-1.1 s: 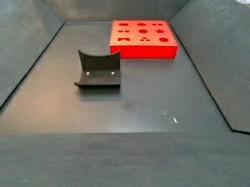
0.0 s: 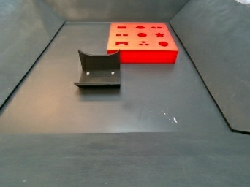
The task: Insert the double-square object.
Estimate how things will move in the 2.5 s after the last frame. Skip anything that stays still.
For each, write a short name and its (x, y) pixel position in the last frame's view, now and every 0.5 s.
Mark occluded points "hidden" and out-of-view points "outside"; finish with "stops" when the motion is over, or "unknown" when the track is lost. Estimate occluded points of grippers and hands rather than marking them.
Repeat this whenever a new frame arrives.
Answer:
blue-grey two-pronged double-square peg: hidden hidden hidden (111, 5) (117, 13) (122, 16)

